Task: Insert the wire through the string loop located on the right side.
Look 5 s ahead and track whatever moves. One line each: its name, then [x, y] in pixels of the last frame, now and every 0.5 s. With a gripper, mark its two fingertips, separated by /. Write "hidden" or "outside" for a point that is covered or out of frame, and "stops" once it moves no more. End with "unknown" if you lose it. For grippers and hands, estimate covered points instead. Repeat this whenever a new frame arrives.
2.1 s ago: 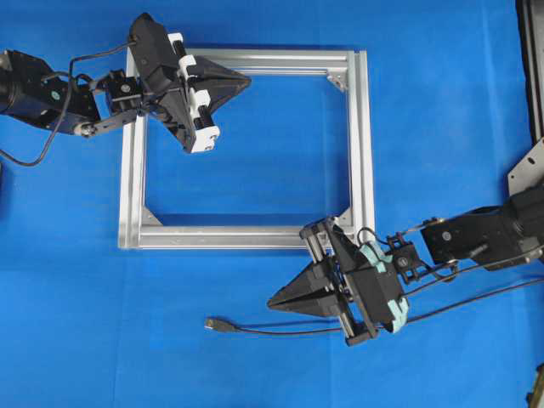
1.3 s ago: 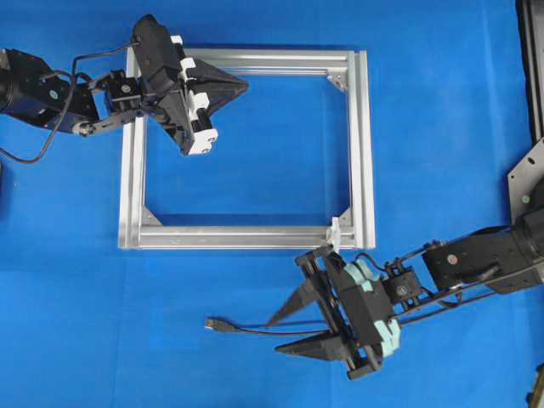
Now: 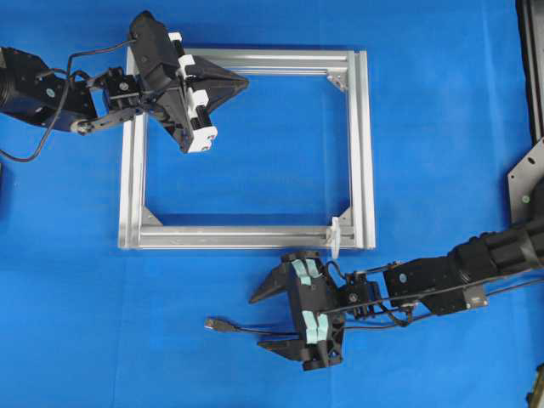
black wire with USB plug: [371, 326] [369, 313] [369, 311] [369, 312] [369, 315] [369, 315] [369, 315] [369, 315] [390, 310] [422, 294] [443, 283]
robot's right gripper: [255, 350]/[249, 301] [248, 336]/[245, 320] [247, 330]/[247, 329] [248, 338]/[248, 336] [253, 342]/[253, 340] [253, 342]/[253, 340] [253, 342]/[253, 340] [254, 342]/[253, 340] [293, 334]/[293, 332] [366, 313]/[366, 311] [401, 299]/[401, 298]

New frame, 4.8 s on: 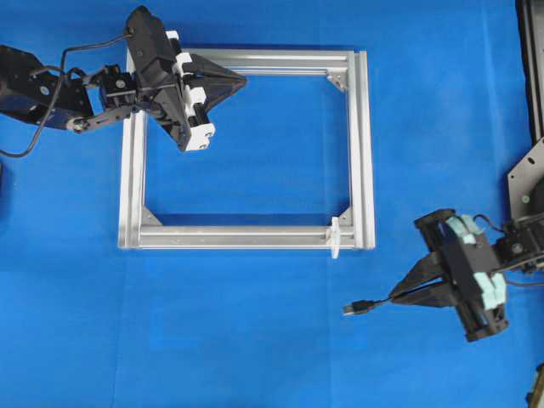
black wire with USB plug: [441, 285] [446, 280] [446, 258] [446, 237] [445, 228] [445, 228] [445, 228] [445, 228] [439, 229] [421, 238] [416, 240]
robot's left gripper: [243, 83]/[245, 87] [243, 83]/[245, 87] [243, 83]/[245, 87] [243, 83]/[245, 87] [243, 83]/[245, 87] [243, 83]/[245, 87] [243, 83]/[245, 87] [243, 83]/[245, 87] [243, 83]/[244, 86] [242, 84]/[244, 88] [245, 100]/[246, 103]
robot's right gripper: [395, 302]/[394, 301] [403, 298]/[403, 297] [403, 280]/[403, 279] [400, 236]/[400, 234] [400, 235]/[400, 234] [399, 235]/[399, 234] [399, 235]/[399, 233] [399, 235]/[399, 233] [388, 235]/[388, 234] [346, 242]/[346, 240] [341, 241]/[341, 239]

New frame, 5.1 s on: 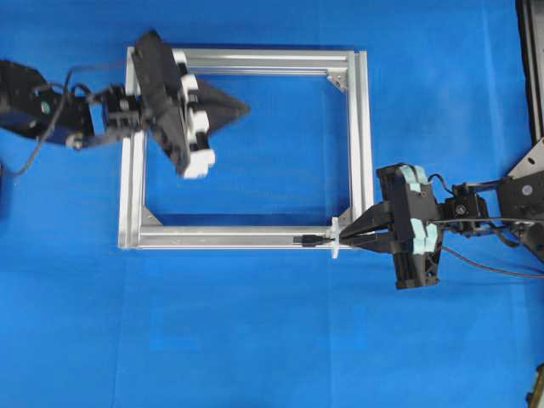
robot's left gripper: [248, 118]/[249, 122] [246, 232]/[246, 236] [277, 224]/[276, 228] [319, 215]/[319, 225] [318, 204]/[317, 264] [311, 211]/[310, 266] [311, 211]/[311, 266] [311, 211]/[311, 266] [312, 233]/[312, 247] stops
robot's right gripper: [341, 241]/[341, 239] [341, 241]/[341, 239] [341, 241]/[341, 239] [341, 241]/[341, 239] [341, 241]/[341, 240] [341, 241]/[341, 239] [341, 241]/[341, 239] [341, 241]/[341, 239] [341, 239]/[341, 238] [341, 242]/[341, 235] [350, 267]/[344, 210]

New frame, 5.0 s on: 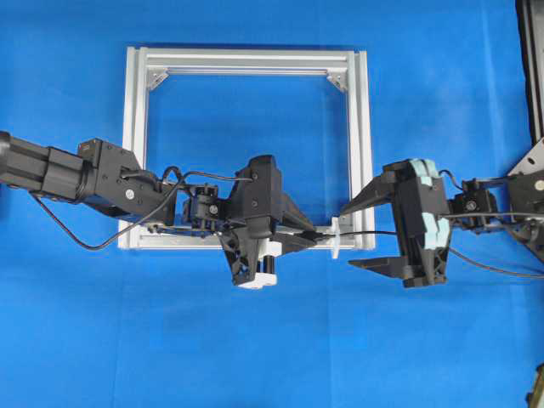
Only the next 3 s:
black wire with USB plug: [416, 239] [392, 243] [347, 257] [323, 250] [318, 241] [329, 243] [332, 244]
robot's left gripper: [313, 232]/[313, 246] [263, 226]/[263, 241] [168, 217]/[167, 231] [95, 212]/[93, 226] [97, 208]/[93, 234] [99, 199]/[92, 244] [112, 198]/[103, 245]
robot's right gripper: [350, 267]/[344, 210] [351, 267]/[346, 209] [350, 267]/[344, 208] [345, 268]/[339, 207] [345, 268]/[338, 207] [345, 268]/[338, 207] [346, 259]/[341, 197]

